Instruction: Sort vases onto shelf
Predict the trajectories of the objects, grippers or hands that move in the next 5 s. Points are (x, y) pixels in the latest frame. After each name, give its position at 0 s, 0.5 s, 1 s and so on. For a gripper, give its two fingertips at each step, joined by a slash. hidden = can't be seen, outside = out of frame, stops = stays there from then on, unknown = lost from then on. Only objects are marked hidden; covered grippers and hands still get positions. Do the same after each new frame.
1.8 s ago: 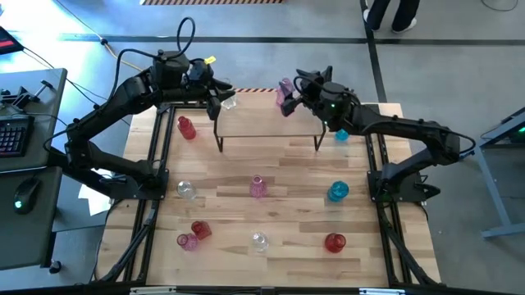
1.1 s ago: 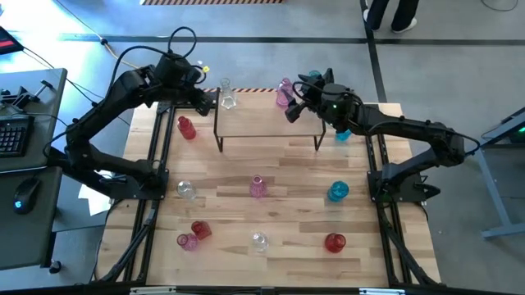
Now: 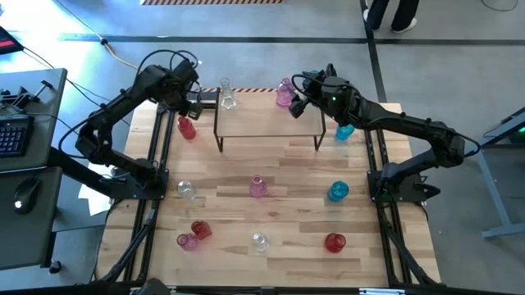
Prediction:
red glass vase: (186, 128) (186, 128) (186, 128) (186, 128) (186, 128) (186, 128) (187, 128) (187, 128) (188, 130) (191, 133) (195, 139)
robot's left gripper: (179, 111)/(183, 113) (179, 117)/(183, 118) (179, 116)/(183, 118) (178, 118)/(182, 119) (177, 118)/(182, 119) (177, 117)/(182, 117) (177, 119)/(182, 120) (180, 121)/(181, 121) (182, 122)/(183, 123) (182, 124)/(182, 124) (183, 128)/(184, 129)
robot's right gripper: (287, 87)/(301, 73) (287, 87)/(301, 73) (288, 88)/(302, 75) (288, 89)/(301, 75) (287, 90)/(301, 76) (287, 92)/(300, 78) (287, 93)/(300, 79) (287, 93)/(300, 79) (287, 93)/(300, 79) (287, 93)/(300, 79) (280, 104)/(290, 88)

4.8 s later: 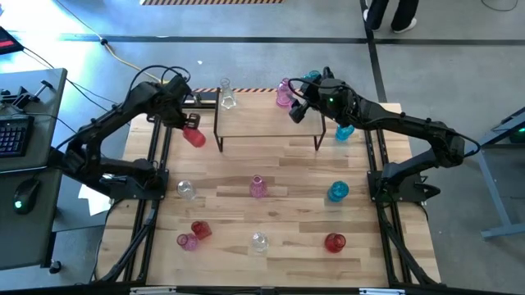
red glass vase: (192, 135) (199, 143) (205, 150) (212, 152) (224, 143) (231, 138) (234, 140) (239, 148) (244, 155) (246, 157) (247, 158)
robot's left gripper: (182, 127)/(182, 127) (187, 132)/(187, 132) (192, 140)/(193, 140) (201, 139)/(202, 139) (211, 131)/(211, 131) (220, 123)/(220, 124) (223, 126)/(223, 126) (228, 134)/(228, 135) (235, 141)/(235, 142) stops
robot's right gripper: (287, 94)/(300, 80) (275, 112)/(283, 97) (266, 123)/(272, 109) (257, 135)/(262, 121) (248, 130)/(254, 116) (240, 120)/(247, 104) (235, 131)/(241, 116) (231, 143)/(237, 129) (233, 155)/(239, 140) (235, 154)/(239, 142) (237, 151)/(239, 146)

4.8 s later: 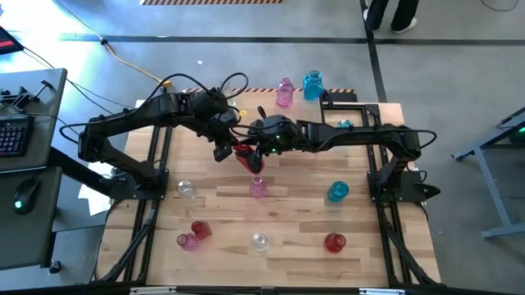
red glass vase: (248, 157) (246, 159) (247, 157) (248, 145) (249, 126) (253, 112) (266, 102) (277, 106) (288, 110) (293, 116) (284, 118)
robot's left gripper: (238, 143)/(238, 143) (238, 142)/(239, 143) (236, 139)/(237, 143) (227, 132)/(228, 136) (225, 131)/(226, 135) (221, 123)/(223, 127) (217, 115)/(219, 118) (215, 110)/(217, 113) stops
robot's right gripper: (236, 153)/(240, 145) (238, 151)/(240, 148) (238, 151)/(239, 147) (239, 141)/(241, 137) (241, 117)/(244, 113) (246, 104)/(249, 101) (260, 93)/(263, 89) (273, 95)/(275, 91) (286, 99)/(289, 96) (295, 106)/(297, 103) (284, 111)/(286, 108)

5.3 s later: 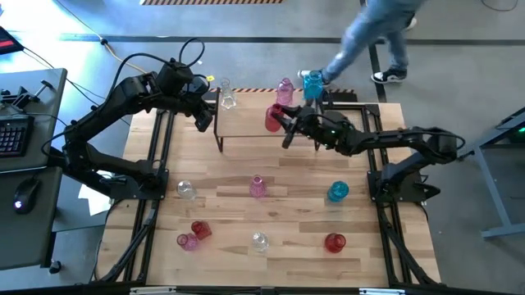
red glass vase: (274, 117) (260, 107) (258, 98) stops
robot's right gripper: (272, 112)/(274, 108) (257, 100)/(259, 96) (255, 91)/(258, 88) (252, 89)/(255, 86) (253, 88)/(256, 85) (250, 91)/(253, 88) (252, 91)/(255, 88) (252, 91)/(256, 89) (252, 91)/(258, 87) (250, 93)/(258, 87) (248, 87)/(256, 80)

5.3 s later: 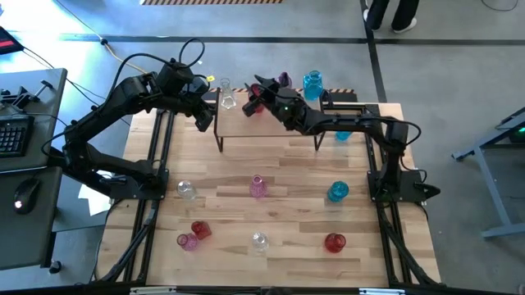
robot's right gripper: (245, 84)/(253, 77) (247, 104)/(252, 97) (253, 106)/(256, 101) (255, 101)/(258, 98) (255, 99)/(258, 95) (256, 92)/(259, 89) (262, 79)/(265, 75) (277, 60)/(281, 58) (276, 65)/(280, 63) (277, 70)/(281, 68) (277, 74)/(280, 72)

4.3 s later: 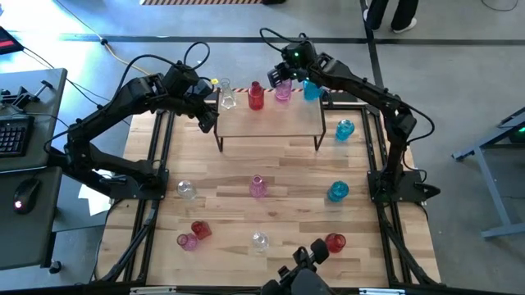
robot's right gripper: (276, 67)/(279, 65) (278, 72)/(282, 70) (275, 77)/(278, 76) (277, 79)/(281, 77) (286, 73)/(290, 71) (300, 67)/(303, 65) (308, 67)/(312, 66) (317, 70)/(320, 69) (315, 74)/(319, 72) (315, 75)/(319, 73) (319, 64)/(323, 62)

